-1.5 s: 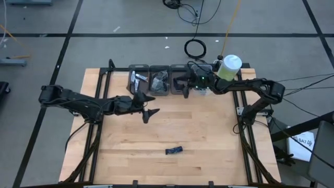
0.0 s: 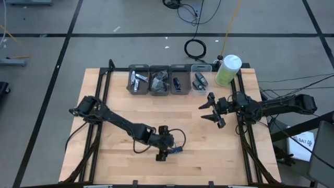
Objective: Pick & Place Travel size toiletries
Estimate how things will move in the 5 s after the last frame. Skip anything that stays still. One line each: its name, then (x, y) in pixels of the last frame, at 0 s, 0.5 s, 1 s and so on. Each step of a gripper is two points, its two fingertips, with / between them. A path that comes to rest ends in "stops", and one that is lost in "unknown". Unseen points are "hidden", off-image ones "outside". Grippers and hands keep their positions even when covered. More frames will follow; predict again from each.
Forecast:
small dark blue toiletry bottle: (174, 150) (174, 148) (174, 147) (175, 147) (175, 146) (177, 144) (180, 139) (177, 130) (173, 110) (180, 110) (180, 112)
robot's left gripper: (172, 140)/(171, 153) (170, 142)/(170, 154) (168, 135)/(169, 147) (175, 139)/(173, 151) (176, 140)/(174, 150) (175, 144)/(174, 148) (179, 139)/(179, 141) (176, 129)/(176, 131) (172, 111)/(172, 113) (179, 110)/(179, 112) (180, 112)/(180, 114)
robot's right gripper: (201, 115)/(198, 107) (204, 118)/(201, 110) (204, 118)/(201, 110) (204, 118)/(201, 110) (204, 118)/(201, 110) (204, 118)/(201, 110) (204, 118)/(200, 110) (203, 118)/(200, 111) (197, 111)/(197, 103) (192, 113)/(191, 105) (182, 115)/(182, 104)

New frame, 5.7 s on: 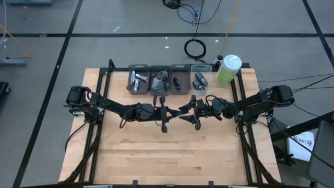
small dark blue toiletry bottle: (180, 112) (180, 113) (180, 113) (181, 111) (182, 107) (183, 100) (184, 94) (185, 89) (186, 85) (187, 87) (187, 88)
robot's left gripper: (179, 112)/(180, 114) (179, 112)/(180, 114) (179, 108)/(180, 114) (176, 103)/(178, 118) (153, 101)/(154, 116) (135, 98)/(136, 113) (126, 98)/(126, 112) (129, 101)/(129, 115) stops
robot's right gripper: (179, 116)/(178, 108) (179, 114)/(178, 110) (179, 114)/(178, 110) (179, 112)/(179, 109) (181, 108)/(181, 105) (181, 101)/(182, 98) (178, 87)/(180, 84) (179, 76)/(181, 74) (178, 76)/(181, 73) (178, 78)/(181, 73) (194, 99)/(193, 94)

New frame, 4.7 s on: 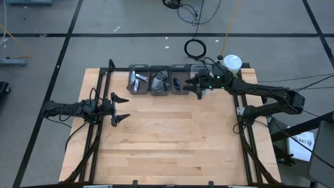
robot's right gripper: (184, 85)/(185, 80) (200, 106)/(199, 101) (209, 113)/(205, 108) (233, 128)/(226, 122) (222, 115)/(217, 109) (214, 85)/(217, 82) (215, 85)/(218, 81) (208, 102)/(209, 97) (209, 116)/(208, 110) (208, 118)/(208, 111) (208, 121)/(208, 114)

